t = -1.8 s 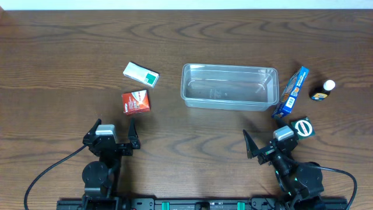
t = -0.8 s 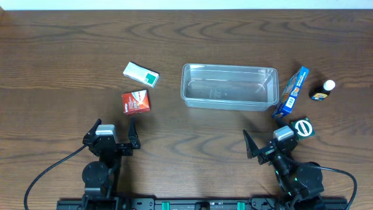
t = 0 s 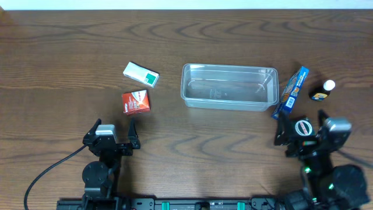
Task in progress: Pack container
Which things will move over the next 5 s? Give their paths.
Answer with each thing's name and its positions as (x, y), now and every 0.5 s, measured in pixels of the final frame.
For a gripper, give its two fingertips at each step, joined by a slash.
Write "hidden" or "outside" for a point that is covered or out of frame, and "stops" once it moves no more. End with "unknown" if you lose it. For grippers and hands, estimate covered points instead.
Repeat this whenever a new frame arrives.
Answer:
blue medicine box: (291, 92) (291, 92) (291, 92) (291, 92) (291, 93) (292, 93) (287, 91) (272, 90) (256, 88) (249, 92) (243, 93)
robot's right gripper: (281, 111)/(317, 110) (303, 81)/(342, 90) (301, 82)/(324, 91) (293, 86)/(311, 93) (290, 89)/(304, 94) (296, 91)/(297, 92) (308, 67)/(308, 67) (259, 67)/(259, 67) (250, 76)/(250, 76) (247, 91)/(247, 91) (242, 90)/(242, 90)

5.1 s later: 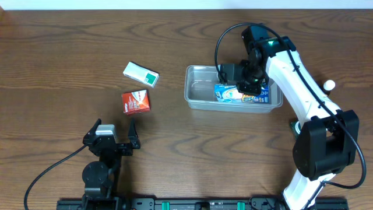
clear plastic container: (233, 89) (233, 89) (230, 88) (229, 87) (230, 87) (230, 87) (230, 87) (234, 87) (242, 86) stops
robot's right gripper: (239, 89)/(239, 89) (237, 93)/(237, 93) (237, 95)/(237, 95) (238, 88)/(245, 74) (219, 74)/(219, 74) (202, 83)/(202, 83) (204, 90)/(204, 90) (209, 92)/(209, 92) (223, 91)/(223, 91) (224, 73)/(224, 73) (269, 47)/(300, 48)

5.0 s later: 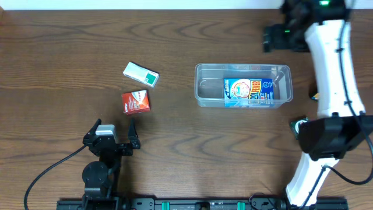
small red box: (136, 102) (136, 102) (136, 102) (136, 102) (136, 102) (136, 102) hidden hidden hidden (207, 65) hidden
robot's left gripper: (102, 115)/(134, 116) (102, 114)/(134, 116) (111, 119)/(140, 121) (111, 98)/(141, 94) (128, 96)/(154, 93) (125, 90)/(151, 85) (128, 100)/(152, 95) (128, 94)/(149, 90) (168, 61)/(193, 61) (210, 69)/(233, 72) (214, 70)/(235, 73)
robot's right gripper: (269, 47)/(300, 48) (294, 47)/(326, 52) stops

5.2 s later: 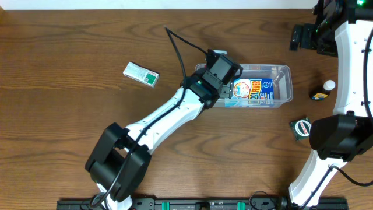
white and green box: (141, 75) (141, 75) (141, 75) (141, 75) (141, 75) (141, 75) (141, 75) (141, 75) (141, 75) (142, 76) (149, 58)
robot's left gripper: (215, 74)/(235, 77) (208, 75)/(230, 79) (206, 75)/(231, 80) (201, 77)/(225, 82) (119, 54)/(151, 46) (98, 56)/(127, 42) (110, 62)/(131, 43) (137, 70)/(152, 49) (140, 76)/(155, 55) (143, 76)/(151, 67) (138, 54)/(148, 51)

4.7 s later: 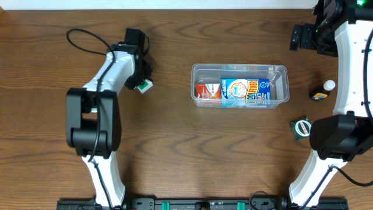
white and green box: (137, 77) (159, 41) (180, 48) (201, 65) (223, 83) stops
robot's left gripper: (138, 75)/(146, 69) (154, 38)/(165, 41) (227, 60)/(230, 73) (228, 67)/(229, 79) (221, 65)/(222, 89) (212, 44)/(223, 72) (116, 43)/(150, 44) (97, 50)/(131, 45) stops
robot's right gripper: (294, 47)/(326, 52) (294, 47)/(326, 52) (294, 47)/(326, 52) (294, 47)/(326, 52) (294, 47)/(326, 52) (294, 47)/(326, 52) (294, 47)/(326, 52) (293, 63)/(325, 65) (283, 92)/(313, 92) (296, 116)/(326, 119) (292, 119)/(319, 114)

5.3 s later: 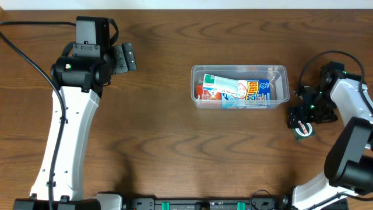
dark green box with round white label: (302, 128) (302, 128) (302, 128) (301, 126) (298, 121) (306, 99) (284, 75) (261, 72) (252, 81) (249, 88) (248, 88)
robot's right gripper: (290, 126)/(316, 122) (290, 130)/(312, 127) (291, 129)/(309, 127) (291, 122)/(306, 122) (287, 119)/(302, 120) (299, 97)/(315, 99) (278, 66)/(294, 67) (250, 61)/(267, 60) (244, 80)/(259, 79) (237, 81)/(264, 80) (262, 67)/(292, 70)

